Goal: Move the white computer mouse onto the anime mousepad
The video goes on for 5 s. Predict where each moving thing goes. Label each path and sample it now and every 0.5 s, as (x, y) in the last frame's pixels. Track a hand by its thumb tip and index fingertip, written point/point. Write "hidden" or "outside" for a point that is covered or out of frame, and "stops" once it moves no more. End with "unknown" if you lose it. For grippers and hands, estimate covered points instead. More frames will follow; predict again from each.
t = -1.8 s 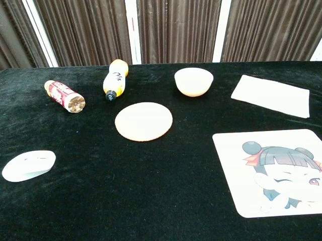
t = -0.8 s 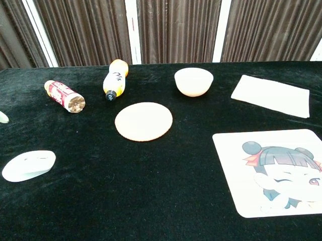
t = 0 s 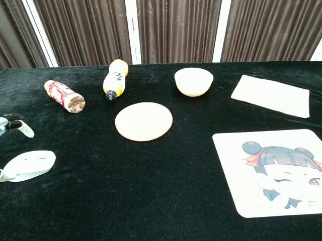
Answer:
white computer mouse: (29, 166) (29, 166) (33, 162) (55, 140) (96, 106) (145, 104) (172, 121) (176, 128) stops
left robot hand: (13, 178)/(33, 136) (21, 182)/(36, 146) (27, 180)/(39, 149) (48, 157)/(61, 126) (87, 122)/(101, 94) (132, 117)/(148, 94) (157, 133)/(177, 102) (145, 133)/(172, 87) (120, 124)/(148, 74) outside outside

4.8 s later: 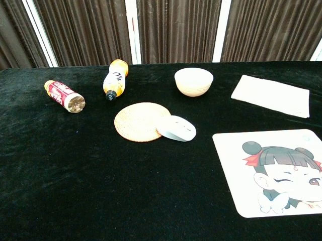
white computer mouse: (176, 128) (176, 128) (176, 128) (176, 128) (176, 128) (176, 128) (177, 126) (195, 111) (246, 123) (283, 152) (290, 162)
right robot hand: outside (252, 131)/(238, 74) (206, 135)/(201, 87) (183, 139)/(184, 97) (174, 141)/(178, 105) (169, 140)/(173, 113) (171, 136)/(174, 114) (191, 122)/(193, 98) (245, 136)/(238, 108) (286, 163)/(270, 135) (293, 172)/(277, 145)

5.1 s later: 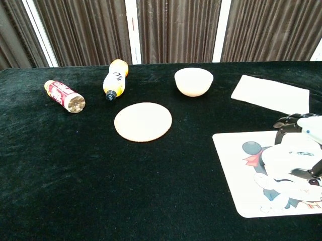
white computer mouse: (290, 162) (288, 164) (288, 165) (287, 164) (283, 160) (280, 156) (278, 156) (268, 153) (261, 152) (255, 152) (255, 152)
right robot hand: (292, 172)/(277, 145) (296, 174)/(271, 133) (306, 173)/(280, 126) (301, 174)/(276, 130) (297, 170)/(275, 125) (297, 159)/(279, 117) (299, 156)/(280, 112) (288, 151)/(272, 108) (280, 146)/(265, 102) (275, 141)/(261, 97) (285, 128)/(272, 79)

